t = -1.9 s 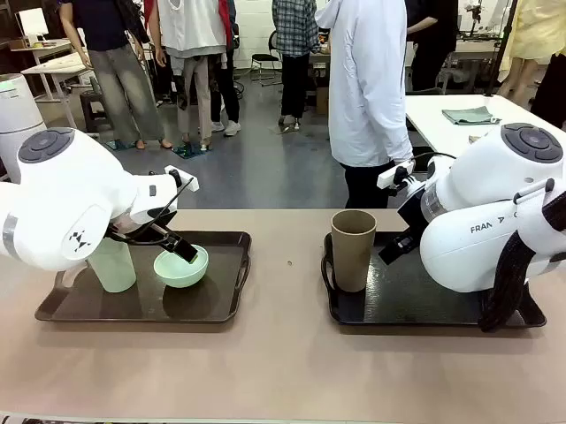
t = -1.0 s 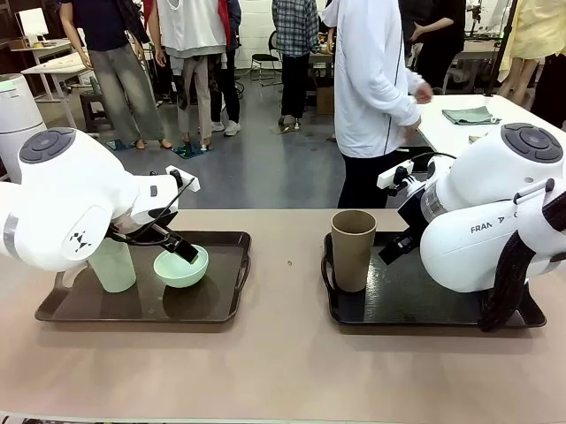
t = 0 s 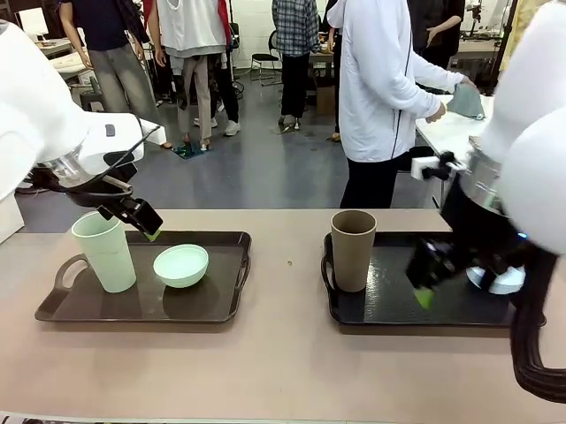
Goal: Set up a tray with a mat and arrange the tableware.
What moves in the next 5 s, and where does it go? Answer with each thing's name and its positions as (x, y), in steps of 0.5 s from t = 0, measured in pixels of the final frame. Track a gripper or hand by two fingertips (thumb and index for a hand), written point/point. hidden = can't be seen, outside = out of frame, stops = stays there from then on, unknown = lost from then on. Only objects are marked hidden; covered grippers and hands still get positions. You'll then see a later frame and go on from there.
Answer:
teal cloth mat: (466, 102) (460, 61) (447, 69) (420, 82) (394, 94) (378, 110) (393, 121) (396, 126) (412, 127) (428, 128) (415, 125)
hand on the left: (445, 106)/(440, 117) (468, 63)/(468, 76) (441, 66)/(443, 78) (410, 74)/(410, 85) (379, 82)/(376, 93) (363, 88)/(357, 99) (379, 89)/(382, 102) (394, 93)/(397, 102) (414, 94)/(419, 104) (435, 95)/(440, 106) (427, 90)/(427, 100)
hand on the right: (463, 84)/(476, 89) (456, 42)/(469, 45) (443, 54)/(452, 57) (425, 68)/(432, 75) (407, 82)/(412, 92) (399, 103)/(402, 117) (412, 131)/(416, 144) (417, 98)/(413, 113) (435, 100)/(429, 115) (453, 103)/(446, 118) (443, 94)/(437, 108)
robot's left gripper: (165, 227)/(128, 206) (165, 227)/(128, 206) (152, 236)/(113, 216) (164, 198)/(137, 200) (129, 186)/(121, 217) (120, 155)/(130, 203) (128, 159)/(136, 206) (124, 157)/(132, 205) stops
robot's right gripper: (484, 292)/(425, 301) (479, 292)/(423, 295) (474, 264)/(434, 251) (523, 223)/(539, 184) outside (530, 243)/outside stops

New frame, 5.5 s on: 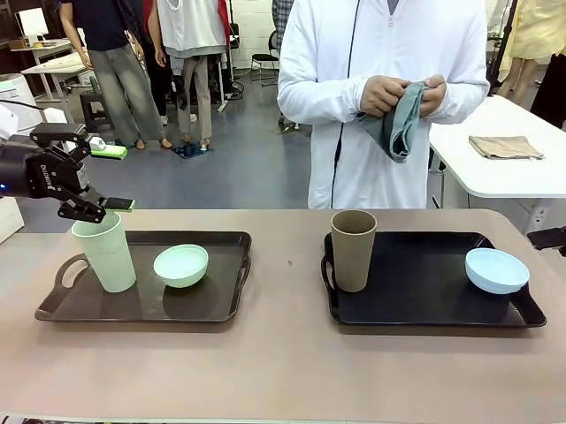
teal cloth mat: (396, 120) (402, 125) (399, 122) (394, 117) (390, 113) (386, 109) (391, 116) (399, 126) (402, 127) stops
hand on the left: (410, 84)/(405, 93) (407, 86)/(408, 94) (400, 85)/(405, 92) (392, 67)/(397, 73) (384, 45)/(390, 50) (377, 22)/(383, 28) (392, 24)/(397, 30) (413, 32)/(416, 40) (414, 36)/(417, 43) (410, 38)/(414, 46) (406, 41)/(411, 48)
hand on the right: (425, 83)/(422, 95) (416, 84)/(421, 93) (429, 84)/(425, 92) (437, 101)/(429, 110) (442, 123)/(434, 132) (447, 145)/(439, 155) (438, 107)/(429, 115) (424, 53)/(416, 60) (421, 45)/(416, 51) (421, 48)/(420, 54) (420, 51)/(423, 57)
robot's left gripper: (123, 158)/(132, 205) (139, 149)/(141, 189) (222, 141)/(200, 138) (242, 154)/(221, 141) (265, 170)/(254, 134) (322, 195)/(321, 166) (328, 194)/(327, 163) (315, 204)/(316, 180) (316, 239)/(323, 215) (320, 240)/(324, 215) (325, 259)/(326, 235)
robot's right gripper: (533, 243)/outside (535, 232)/outside outside/(558, 180) outside/(555, 189) outside/(541, 210) outside/(546, 236) outside/(544, 235) outside/(536, 250) outside/(523, 250) (564, 267)/(513, 263) (548, 266)/(501, 263)

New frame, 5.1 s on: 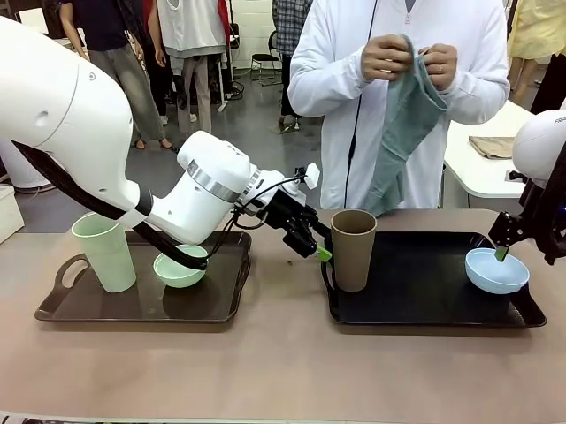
tall brown cup: (353, 250) (356, 249) (360, 249) (364, 251) (367, 251) (367, 250) (367, 243) (365, 210) (363, 176) stops
light blue bowl: (497, 270) (497, 270) (497, 270) (497, 270) (497, 270) (496, 269) (497, 264) (507, 243) (518, 221) stops
teal cloth mat: (405, 124) (402, 114) (399, 110) (391, 114) (390, 118) (396, 125) (404, 125) (411, 119) (416, 141) (422, 197) (429, 252)
hand on the left: (405, 42)/(410, 49) (353, 37)/(360, 49) (328, 27)/(331, 42) (358, 2)/(358, 15) (383, 8)/(385, 17) (405, 41)/(409, 48) (376, 72)/(379, 79) (338, 62)/(341, 70) (335, 93)/(338, 103) (338, 175)/(340, 189) (341, 256)/(342, 275)
hand on the right: (420, 51)/(424, 57) (475, 45)/(469, 55) (505, 45)/(494, 59) (497, 72)/(491, 88) (480, 95)/(476, 113) (444, 49)/(444, 62) (473, 20)/(466, 35) (507, 31)/(501, 44) (519, 82)/(515, 96) (530, 172)/(532, 187) (541, 262)/(550, 278)
robot's left gripper: (327, 258)/(328, 235) (341, 261)/(342, 237) (354, 265)/(356, 242) (368, 266)/(369, 255) (370, 263)/(371, 256) (368, 265)/(370, 252) (366, 267)/(368, 246) (363, 225)/(364, 204) (361, 198)/(361, 174) (361, 203)/(362, 181) (362, 202)/(362, 179)
robot's right gripper: (548, 265)/(501, 261) (545, 267)/(499, 264) (539, 270)/(495, 266) (522, 273)/(509, 272) (519, 276)/(519, 276) (522, 271)/(520, 271) (522, 271)/(521, 270) (534, 238)/(533, 238) (549, 221)/(547, 221) stops

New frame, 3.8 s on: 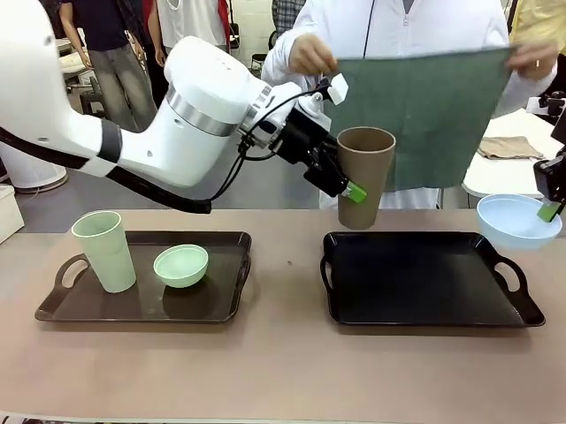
tall brown cup: (363, 176) (363, 178) (363, 179) (363, 181) (363, 181) (363, 181) (363, 181) (363, 181) (363, 181) (371, 206) (380, 233)
light blue bowl: (518, 221) (518, 222) (518, 223) (518, 224) (518, 224) (518, 224) (518, 224) (518, 224) (518, 224) (497, 241) (474, 259)
teal cloth mat: (413, 119) (420, 175) (427, 230) (433, 285) (434, 289) (435, 293) stops
hand on the left: (334, 61)/(337, 69) (337, 142)/(339, 155) (340, 223)/(341, 241) (343, 305)/(343, 327) (329, 253)/(328, 271) (315, 202)/(312, 215) (312, 179)/(308, 189) (324, 197)/(318, 208) (331, 208)/(325, 219) outside (453, 159)/(445, 169)
hand on the right: (515, 46)/(508, 60) (526, 136)/(525, 151) (537, 226)/(543, 242) (547, 316)/(561, 333) (525, 247)/(531, 261) (502, 178)/(501, 189) (479, 151)/(476, 160) (457, 186)/(461, 196) (431, 196)/(436, 207) (421, 158)/(426, 168) (434, 127)/(440, 136)
robot's left gripper: (362, 199)/(362, 176) (361, 205)/(361, 182) (362, 202)/(362, 179) (362, 202)/(362, 179) (362, 202)/(362, 179) (362, 202)/(362, 179) (362, 202)/(362, 179) (362, 202)/(362, 179) (362, 202)/(362, 179) (361, 216)/(362, 192) (377, 257)/(383, 231)
robot's right gripper: (548, 221)/(546, 221) (548, 224)/(546, 224) (548, 223)/(546, 223) (548, 223)/(546, 223) (548, 223)/(546, 223) (548, 223)/(546, 223) (548, 223)/(546, 223) (548, 223)/(546, 223) (548, 223)/(546, 223) (540, 231)/(538, 231) (495, 259)/(493, 259)

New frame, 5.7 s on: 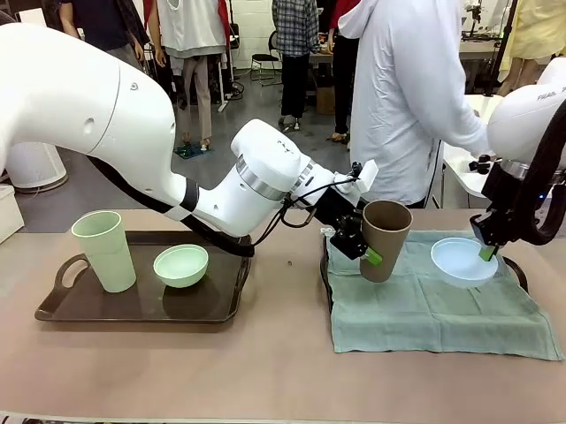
light blue bowl: (464, 262) (457, 269) (460, 276) stops
beige cloth mat: hidden hidden hidden hidden (508, 84) (494, 80) (444, 90) (324, 89) (270, 85) hidden (179, 102)
hand on the left: outside outside outside (536, 84)/(539, 92) (514, 76)/(518, 86) (495, 79)/(493, 88) (414, 79)/(412, 89) (325, 74)/(317, 85) (279, 72)/(271, 78) (240, 76)/(233, 83) (188, 88)/(179, 94)
hand on the right: (474, 113)/(479, 119) outside (469, 138)/(474, 146) (495, 85)/(504, 89) (489, 63)/(500, 64) (490, 62)/(502, 64) (462, 73)/(469, 87) (339, 78)/(336, 89) (278, 77)/(279, 86) (236, 81)/(235, 92) (189, 93)/(190, 103)
robot's left gripper: (378, 262)/(385, 236) (378, 270)/(385, 245) (377, 269)/(386, 242) (372, 268)/(378, 243) (356, 262)/(358, 243) (320, 251)/(309, 238) (271, 236)/(242, 220) (275, 245)/(251, 231) (276, 244)/(251, 230) (277, 227)/(253, 216) (160, 200)/(150, 211)
robot's right gripper: (487, 260)/(485, 260) (480, 267)/(478, 267) (486, 269)/(474, 270) (498, 261)/(469, 264) (515, 253)/(484, 256) (564, 243)/(530, 248) outside/(540, 236) outside/(541, 236) outside/(541, 236) outside/(541, 238) (544, 197)/(539, 175)

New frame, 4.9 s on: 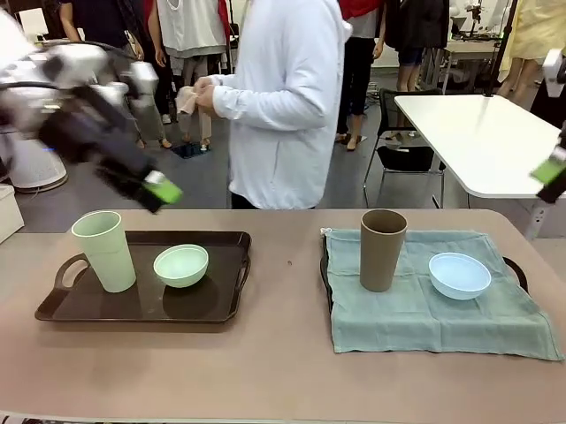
beige cloth mat: (187, 100) (147, 111) (151, 133) (150, 144) (140, 144) (131, 144) (137, 137) (140, 138) (147, 145) (150, 151) (147, 150)
hand on the left: (199, 86)/(191, 92) (141, 96)/(133, 102) (138, 118)/(125, 124) (134, 127)/(119, 132) (119, 132)/(108, 139) (107, 135)/(98, 144) (109, 122)/(99, 131) (105, 107)/(99, 117) (127, 98)/(124, 111) (141, 95)/(138, 107) (136, 95)/(131, 106)
hand on the right: (195, 91)/(196, 101) (165, 100)/(165, 110) (172, 119)/(179, 129) (175, 129)/(183, 138) (161, 125)/(167, 136) (149, 120)/(155, 134) (163, 116)/(169, 131) (174, 140)/(175, 154) (158, 119)/(160, 137) (142, 98)/(144, 115) (141, 95)/(143, 107)
robot's left gripper: (183, 203)/(169, 210) (163, 184)/(157, 201) (63, 118)/(98, 161) (63, 119)/(97, 161) (63, 119)/(97, 161) (63, 119)/(97, 161) (64, 119)/(97, 161) (64, 119)/(97, 161) (64, 119)/(97, 161) (63, 120)/(96, 161) (23, 154)/(40, 162)
robot's right gripper: (548, 206)/(538, 190) (544, 197)/(537, 176) (522, 214)/(519, 181) (513, 217)/(513, 181) (511, 192)/(523, 151) (507, 199)/(517, 159) (507, 199)/(517, 159) (507, 199)/(517, 158) (507, 199)/(517, 158) (505, 191)/(514, 151) (406, 144)/(372, 116)

